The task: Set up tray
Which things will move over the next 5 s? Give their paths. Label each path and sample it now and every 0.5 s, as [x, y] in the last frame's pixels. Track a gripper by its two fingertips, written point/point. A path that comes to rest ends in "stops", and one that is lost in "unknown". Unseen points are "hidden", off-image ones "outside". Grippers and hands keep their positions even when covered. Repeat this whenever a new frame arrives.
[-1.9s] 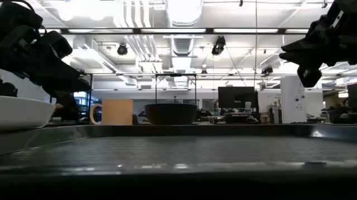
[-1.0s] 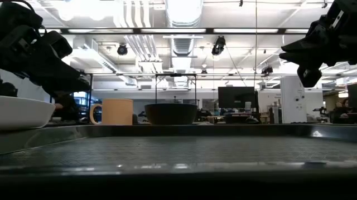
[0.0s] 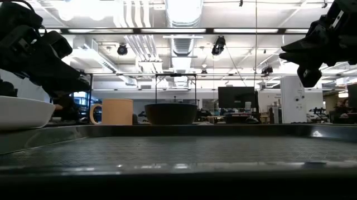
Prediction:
white plate: [22, 113] [22, 113] [22, 113] [22, 113] [22, 113] [22, 113] [22, 113] [22, 113] [23, 112] [23, 112] [29, 97]
robot's left gripper: [87, 89]/[80, 79] [87, 89]/[80, 79] [87, 89]/[80, 79] [87, 89]/[80, 79] [89, 82]/[90, 64] [97, 70]/[99, 52] [98, 52]/[98, 34] [68, 75]/[58, 60] [54, 104]/[36, 94] [48, 130]/[29, 125] [41, 126]/[35, 123]
robot's right gripper: [281, 51]/[279, 55] [280, 52]/[279, 57] [279, 52]/[279, 57] [274, 62]/[275, 67] [272, 75]/[274, 80] [272, 80]/[274, 84] stops

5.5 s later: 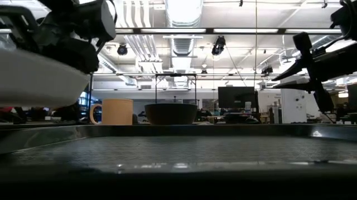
white plate: [37, 79] [27, 94] [21, 107] [22, 112] [22, 116] [22, 123] [21, 131] stops
dark textured tray: [187, 149] [187, 149] [187, 149] [187, 149] [188, 150] [192, 154] [195, 157] stops
robot's left gripper: [23, 99]/[23, 99] [2, 112]/[2, 112] [17, 118]/[16, 118] [53, 107]/[40, 103] [88, 115]/[79, 116] [92, 132]/[84, 133] [107, 116]/[100, 117] [120, 75]/[123, 75] [114, 90]/[118, 89] [113, 108]/[116, 108] [114, 110]/[114, 110]

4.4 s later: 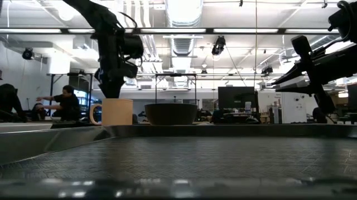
orange mug: [115, 114] [115, 114] [116, 98] [116, 82] [123, 85] [134, 101] [142, 109] stops
robot's left gripper: [113, 105]/[116, 105] [114, 111]/[115, 111] [117, 83]/[117, 83] [127, 68]/[127, 68] [139, 82]/[139, 82] [145, 94]/[145, 94] [150, 94]/[150, 94] [146, 83]/[146, 81] [105, 63]/[102, 60] [54, 98]/[48, 95] [24, 128]/[14, 128]
robot's right gripper: [272, 86]/[274, 90] [272, 86]/[274, 90] [272, 86]/[274, 90] [273, 88]/[275, 92] [272, 89]/[274, 93] [273, 89]/[275, 94] [273, 89]/[275, 94] [273, 89]/[275, 94] [273, 92]/[275, 96] [275, 100]/[277, 104] [276, 107]/[279, 111]

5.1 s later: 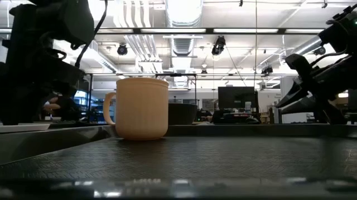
white plate: [20, 132] [20, 132] [18, 117] [66, 73] [114, 29] [145, 20] [165, 35] [222, 79] [274, 122] [277, 127] [274, 135]
robot's left gripper: [23, 129]/[13, 129] [10, 139]/[5, 139] outside [63, 25]/[63, 25] [146, 26]/[146, 26] [203, 48]/[203, 48] [210, 47]/[210, 47] [239, 62]/[239, 62] [232, 99]/[232, 99] [224, 103]/[224, 103] [223, 105]/[230, 98]
robot's right gripper: [277, 108]/[279, 112] [277, 110]/[280, 114] [277, 111]/[280, 115] [277, 111]/[280, 115] [261, 73]/[262, 78] [263, 45]/[262, 50] [263, 52]/[263, 57] [265, 64]/[265, 69] [265, 66]/[266, 71] [267, 72]/[268, 77] [268, 77]/[269, 82]

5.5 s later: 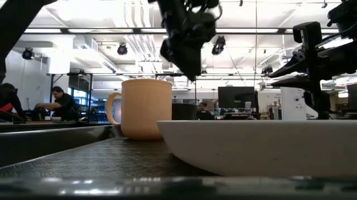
black bowl: [171, 115] [171, 115] [171, 115] [171, 115] [170, 115] [174, 108] [200, 77] [219, 54] [254, 25] [276, 45] [291, 60]
robot's left gripper: [193, 78]/[198, 75] [188, 86]/[188, 84] [182, 95]/[184, 95] [177, 106]/[179, 106] [173, 121]/[175, 123] [179, 116]/[179, 116] [201, 77]/[201, 77] [212, 52]/[212, 52] [233, 13]/[232, 13] [255, 14]/[255, 14] [261, 53]/[260, 53]
robot's right gripper: [269, 79]/[270, 84] [269, 79]/[270, 84] [270, 84]/[271, 88] [272, 89]/[273, 93] [271, 90]/[273, 94] [274, 96]/[276, 100] [274, 96]/[276, 100] [273, 96]/[276, 100] [273, 95]/[276, 99] [271, 87]/[273, 92] [271, 82]/[273, 87]

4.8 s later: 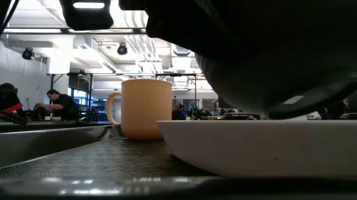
white plate: [271, 148] [271, 148] [271, 148] [271, 148] [271, 148] [259, 157] [249, 156] [238, 156] [228, 156] [219, 156] [211, 156]
orange mug: [144, 109] [144, 109] [144, 109] [144, 109] [144, 109] [140, 109] [134, 109] [128, 109] [124, 109] stops
black bowl: [290, 57] [292, 64] [294, 71] [296, 78] [296, 78] [284, 71] [274, 72] [263, 73] [252, 73] [239, 73] [225, 73]
dark textured tray: [198, 157] [198, 157] [198, 157] [198, 157] [198, 157] [190, 161] [186, 161] [182, 161] [178, 161] [176, 161] [174, 161]
robot's left gripper: [256, 39]/[256, 39] [271, 54]/[259, 58] [245, 39]/[228, 42] outside outside outside outside [145, 6]/outside [138, 4]/outside [138, 3]/outside [146, 9]/outside
robot's right gripper: [271, 83]/[273, 88] [271, 82]/[273, 88] [277, 81]/[279, 86] [310, 92]/[314, 98] outside outside outside outside outside [336, 103]/[336, 103] [248, 95]/[250, 96]

